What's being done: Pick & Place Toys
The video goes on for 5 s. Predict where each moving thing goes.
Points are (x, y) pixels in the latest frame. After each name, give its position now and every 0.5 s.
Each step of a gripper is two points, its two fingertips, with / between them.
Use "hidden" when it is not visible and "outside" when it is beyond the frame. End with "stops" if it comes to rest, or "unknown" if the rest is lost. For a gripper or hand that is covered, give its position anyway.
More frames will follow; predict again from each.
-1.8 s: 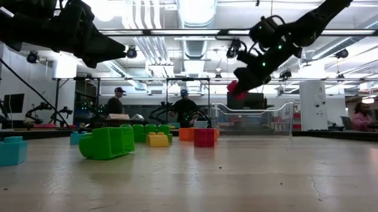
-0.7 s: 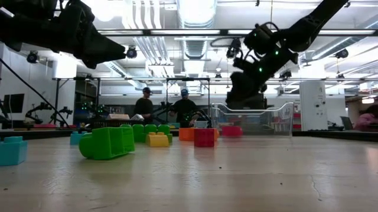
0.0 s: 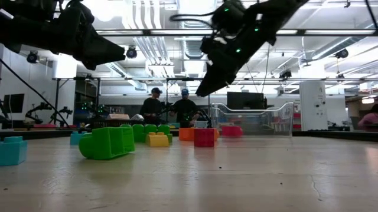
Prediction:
long orange toy block: (198, 134) (198, 134) (197, 134) (195, 133) (191, 123) (191, 101) (190, 79) (210, 87) (235, 103) (242, 115) (245, 126)
robot's right gripper: (197, 94)/(201, 96) (188, 121)/(192, 118) (196, 140)/(199, 134) (194, 139)/(195, 136) (182, 123)/(183, 121) (152, 107)/(153, 108) (177, 84)/(178, 86) (221, 78)/(225, 77) (235, 105)/(239, 104) (229, 104)/(240, 102) (208, 85)/(212, 92)

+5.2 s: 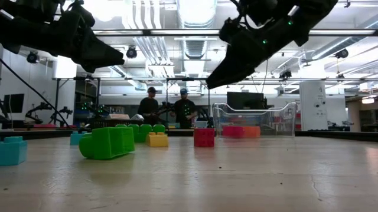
long green four-stud block: (140, 134) (140, 134) (142, 131) (143, 127) (145, 123) (154, 74) (215, 67) (242, 90) (243, 112) (241, 121) (240, 122)
robot's right gripper: (206, 83)/(209, 88) (165, 107)/(172, 107) (146, 139)/(154, 135) (153, 137)/(156, 136) (159, 128)/(160, 126) (161, 73)/(161, 75) (224, 77)/(227, 77) (247, 97)/(251, 96) (246, 113)/(251, 111) (233, 99)/(244, 99) (215, 87)/(215, 90)

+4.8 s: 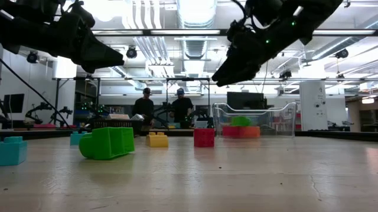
small red toy block: (204, 138) (204, 138) (205, 138) (193, 119) (191, 93) (206, 80) (237, 91) (255, 110) (271, 133) stops
robot's right gripper: (213, 80)/(218, 85) (223, 113)/(214, 109) (211, 145)/(203, 136) (204, 136)/(202, 133) (161, 23)/(157, 28) (197, 78)/(198, 79) (235, 90)/(238, 91) (240, 100)/(247, 101) (220, 82)/(225, 88) (209, 110)/(210, 111) (199, 149)/(202, 145)

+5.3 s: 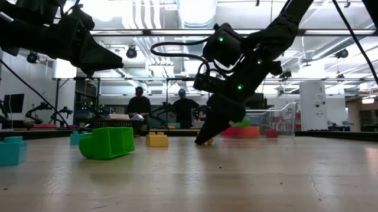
small yellow toy block: (205, 138) (194, 87) (204, 64) (236, 82) (251, 101) (255, 122) (255, 132) stops
long yellow toy block: (157, 140) (157, 140) (157, 140) (157, 140) (157, 140) (157, 140) (157, 140) (157, 140) (155, 139) (152, 139) (161, 110)
robot's right gripper: (199, 144)/(200, 142) (178, 97)/(178, 98) (199, 66)/(197, 69) (232, 85)/(236, 85) (238, 97)/(248, 98) (242, 103)/(256, 103) (217, 82)/(227, 86) (175, 96)/(186, 106) (143, 141)/(164, 139) (156, 145)/(161, 142) (145, 116)/(150, 113)

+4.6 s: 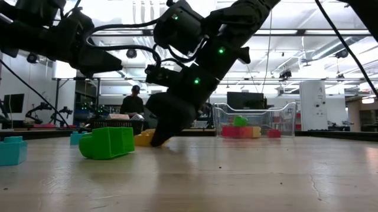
long yellow toy block: (151, 138) (163, 103) (175, 68) (215, 81) (252, 101) (262, 117) (272, 131) stops
large green two-stud block: (107, 143) (107, 143) (107, 143) (107, 143) (107, 143) (107, 143) (107, 143) (105, 143) (103, 144) (100, 144) (96, 145)
robot's right gripper: (156, 144)/(161, 141) (133, 104)/(138, 102) (164, 67)/(165, 69) (233, 83)/(237, 82) (253, 105)/(257, 104) (243, 104)/(256, 101) (206, 87)/(203, 92) (145, 107)/(138, 105) (122, 148)/(112, 136) (126, 155)/(121, 145) (131, 151)/(129, 149)

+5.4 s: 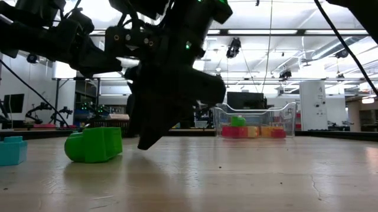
large green two-stud block: (94, 145) (95, 145) (95, 145) (99, 142) (108, 135) (118, 128) (52, 125) (15, 109) hidden hidden (137, 0)
robot's right gripper: (142, 145)/(133, 133) (133, 127)/(104, 106) (114, 154)/(81, 125) (136, 163)/(106, 147) (135, 153)/(126, 148) (129, 153)/(128, 153) (66, 157)/(66, 156) (5, 146)/(4, 146) outside outside outside

